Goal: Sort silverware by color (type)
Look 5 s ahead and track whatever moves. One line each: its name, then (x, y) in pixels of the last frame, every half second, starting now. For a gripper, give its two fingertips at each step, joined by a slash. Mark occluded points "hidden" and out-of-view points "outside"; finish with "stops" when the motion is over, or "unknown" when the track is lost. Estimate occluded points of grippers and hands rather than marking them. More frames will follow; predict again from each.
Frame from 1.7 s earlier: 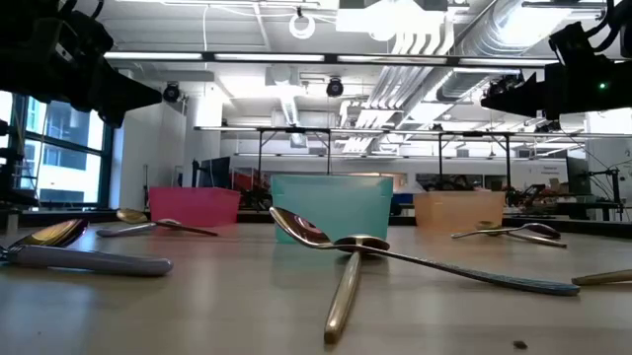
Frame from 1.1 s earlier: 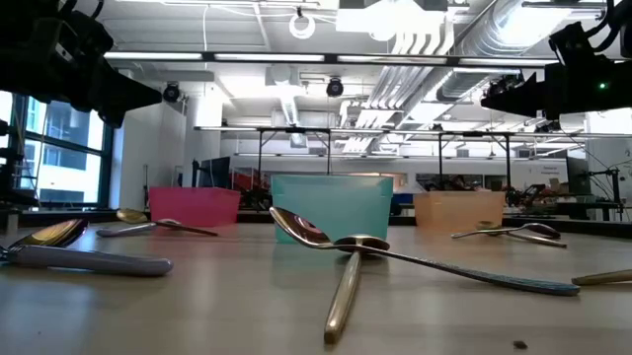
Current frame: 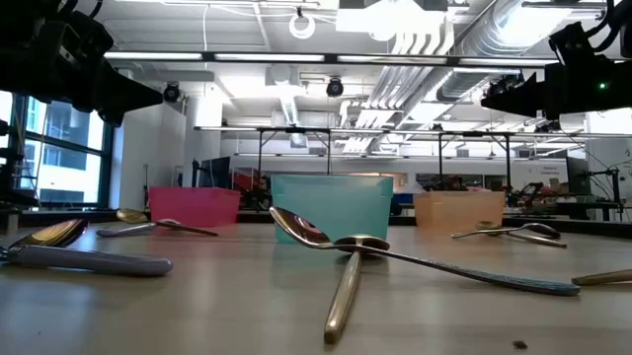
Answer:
robot's left gripper: (163, 100)/(163, 100) (166, 83)/(166, 83) (165, 84)/(165, 84) (165, 95)/(165, 95) (169, 115)/(169, 115) (171, 111)/(171, 111) (172, 113)/(172, 113) (172, 114)/(172, 114) stops
robot's right gripper: (482, 104)/(482, 104) (482, 80)/(483, 80) (463, 113)/(463, 113) (419, 131)/(422, 134) (372, 143)/(378, 146) (366, 207)/(376, 212) (359, 208)/(369, 213) (349, 191)/(356, 193) (354, 215)/(359, 217) (358, 229)/(364, 229) (361, 228)/(361, 228)

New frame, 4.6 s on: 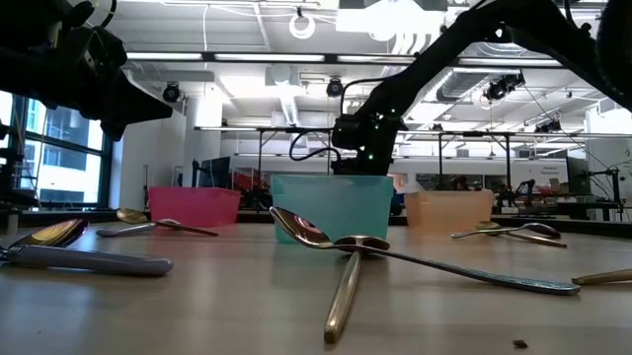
robot's right gripper: (360, 231)/(363, 231) (362, 225)/(362, 225) (382, 219)/(382, 219) (386, 190)/(386, 190) (369, 190)/(368, 190) (364, 213)/(357, 210) (367, 228)/(363, 226) (366, 227)/(366, 227) (361, 198)/(361, 198) (399, 160)/(399, 160) (386, 154)/(387, 155)

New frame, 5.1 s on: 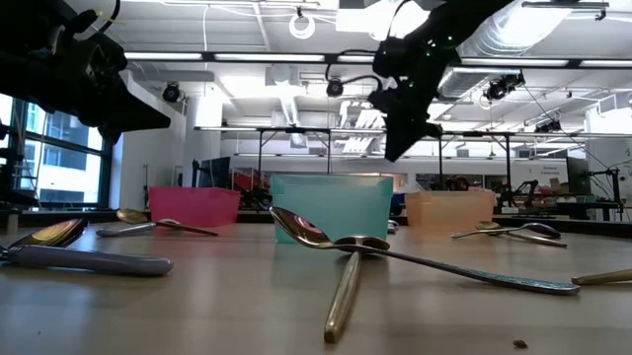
gray-handled silver spoon: (382, 227) (382, 227) (382, 227) (382, 227) (387, 228) (393, 228) (399, 226) (409, 228) stops
robot's right gripper: (387, 160)/(391, 161) (369, 161)/(384, 163) (375, 198)/(390, 199) (382, 214)/(396, 215) (386, 232)/(397, 231) (390, 232)/(392, 232) (391, 220)/(392, 220) (389, 209)/(390, 209) (396, 211)/(410, 210) (410, 213)/(423, 211) (393, 211)/(406, 210)

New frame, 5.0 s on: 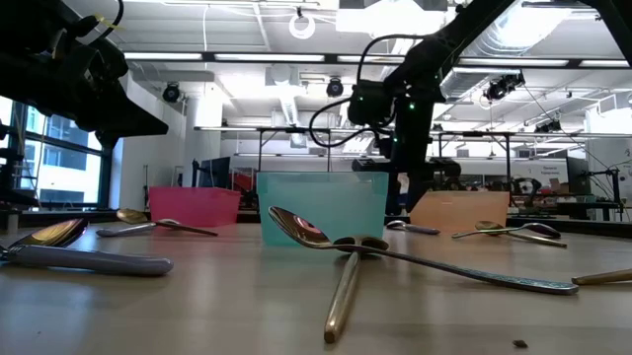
gray-handled silver spoon: (412, 228) (412, 228) (412, 228) (411, 228) (403, 226) (390, 217) (413, 175) (436, 182) hidden hidden hidden
robot's right gripper: (393, 211)/(406, 210) (386, 196)/(398, 195) (394, 217)/(406, 214) (394, 231)/(405, 228) (378, 232)/(379, 232) (369, 215)/(369, 215) (396, 175)/(396, 175) (430, 187)/(430, 187) (431, 205)/(431, 205) (479, 166)/(479, 166) (503, 207)/(503, 207)

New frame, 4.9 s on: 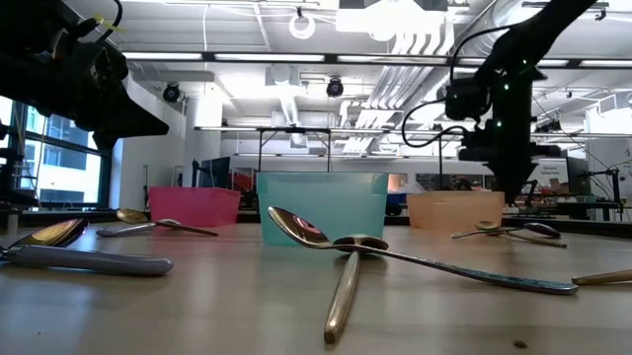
orange plastic bin: (455, 211) (450, 211) (442, 211) stops
gold spoon: (163, 223) (163, 223) (163, 223) (163, 223) (163, 223) (163, 223) (163, 223) (164, 223) (177, 199) (193, 169) hidden
robot's left gripper: (168, 131)/(168, 131) (168, 133)/(168, 133) (179, 127)/(179, 127) (189, 138)/(189, 138) (193, 158)/(193, 157) (193, 181)/(192, 177) (183, 211)/(177, 209) (175, 231)/(170, 232) (176, 227)/(176, 227) (223, 161)/(223, 161) (209, 178)/(210, 178)
robot's right gripper: (507, 203)/(507, 203) (489, 197)/(489, 197) (465, 192)/(465, 192) (433, 153)/(433, 153) (394, 131)/(394, 131) (382, 122)/(382, 122) stops

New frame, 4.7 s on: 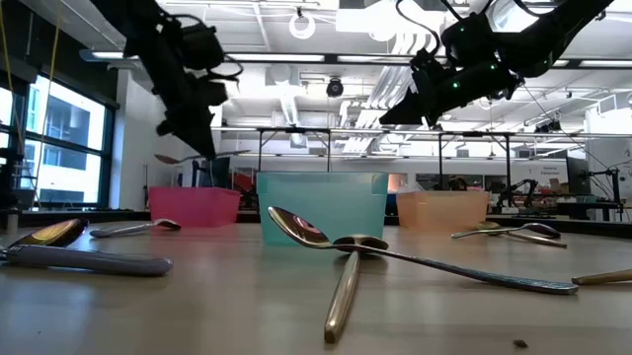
robot's left gripper: (211, 158)/(211, 158) (204, 193)/(204, 193) (203, 198)/(207, 197) (236, 169)/(236, 169) (260, 150)/(260, 150) (256, 152)/(256, 152) (206, 144)/(206, 144) (124, 147)/(113, 135) (188, 162)/(183, 150) (229, 195)/(245, 164) (255, 239)/(281, 210)
robot's right gripper: (380, 121)/(380, 121) (379, 121)/(379, 121) (380, 122)/(380, 122) (374, 121)/(374, 121) (374, 112)/(374, 112) (388, 123)/(388, 123) (390, 113)/(390, 113) (390, 110)/(390, 110) (385, 102)/(385, 102) (381, 97)/(381, 97) (381, 95)/(381, 95)

